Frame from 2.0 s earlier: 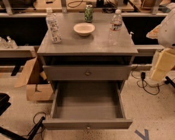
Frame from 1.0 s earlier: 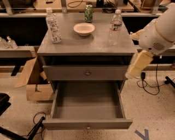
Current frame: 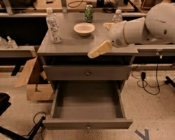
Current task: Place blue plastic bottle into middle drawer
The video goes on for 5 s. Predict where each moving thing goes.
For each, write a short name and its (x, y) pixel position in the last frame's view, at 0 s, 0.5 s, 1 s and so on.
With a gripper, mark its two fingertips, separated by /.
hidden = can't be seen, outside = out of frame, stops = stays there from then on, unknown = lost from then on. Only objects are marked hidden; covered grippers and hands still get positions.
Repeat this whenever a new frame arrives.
clear plastic bottle with blue-white label: (54, 26) (54, 26) (54, 26) (54, 26) (54, 26) (54, 26) (54, 26) (53, 26) (52, 26) (50, 26) (49, 26)
robot gripper: (89, 56)/(104, 25) (78, 49)/(97, 20) (76, 47)/(96, 19) (71, 39)/(91, 15) (62, 33)/(83, 14) (54, 29)/(75, 14) (48, 28)/(68, 14) (45, 26)/(61, 14) (41, 24)/(54, 14) (39, 22)/(48, 14) (37, 22)/(47, 14)

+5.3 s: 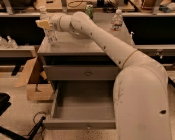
clear plastic bottle with blue-white label: (48, 25) (53, 30) (58, 34) (60, 46) (63, 57) (56, 72) (55, 85) (62, 90) (67, 94) (68, 98) (68, 101)
robot gripper: (36, 22)/(46, 14) (40, 27)/(52, 18) (44, 31)/(58, 21) (47, 43)/(60, 33) (50, 56)/(62, 44) (45, 72)/(56, 60) (46, 87)/(56, 74) (54, 92)/(63, 80) (60, 96)/(68, 85) (61, 99)/(68, 89) (61, 102)/(68, 92)

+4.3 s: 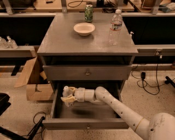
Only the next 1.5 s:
clear plastic bottle with blue-white label: (68, 97) (68, 100) stops
robot gripper: (61, 98)/(68, 87) (61, 101)/(68, 91) stops

